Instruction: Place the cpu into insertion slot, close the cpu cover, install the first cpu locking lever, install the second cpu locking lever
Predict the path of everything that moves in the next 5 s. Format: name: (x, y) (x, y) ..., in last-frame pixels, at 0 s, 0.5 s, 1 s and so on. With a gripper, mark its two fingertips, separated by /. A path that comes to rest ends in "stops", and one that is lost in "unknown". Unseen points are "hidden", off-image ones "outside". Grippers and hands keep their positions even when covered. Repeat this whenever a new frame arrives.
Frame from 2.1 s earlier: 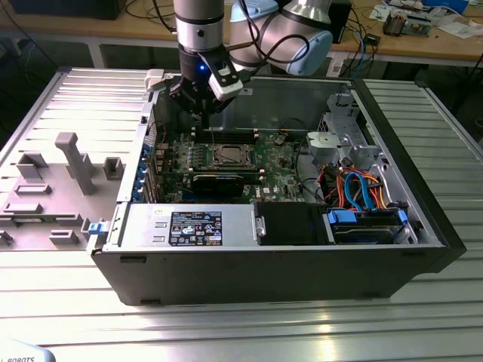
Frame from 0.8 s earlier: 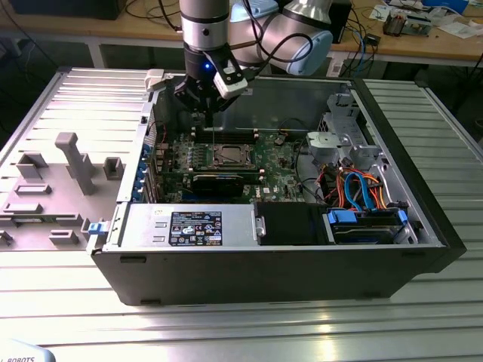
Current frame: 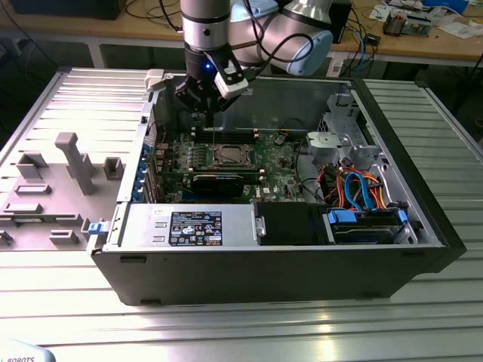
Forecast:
metal CPU locking lever: (214, 134) (217, 134) (221, 135) (224, 136) stops

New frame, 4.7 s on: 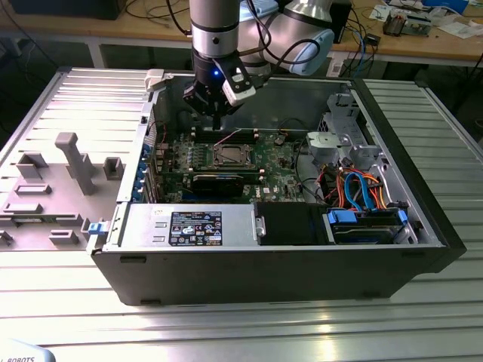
gripper: (218, 128)/(217, 128) (218, 128)/(217, 128) (218, 128)/(217, 128) (221, 129)/(221, 129) (224, 130)/(223, 130) (225, 130)/(225, 130) (226, 131)/(226, 131) (228, 132)/(227, 132) (229, 132)/(229, 132) stops

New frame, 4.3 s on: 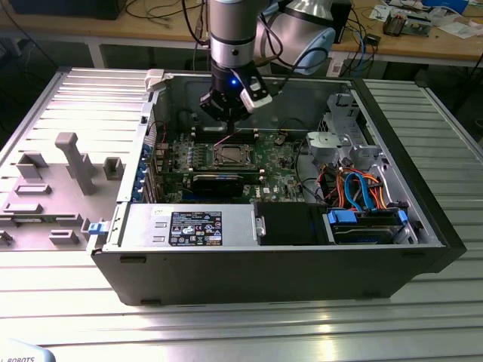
gripper: (230, 132)/(230, 132) (232, 133)/(232, 133) (234, 133)/(233, 133) (236, 135)/(236, 135) (237, 137)/(237, 137) (238, 138)/(238, 138) (239, 140)/(239, 140) stops

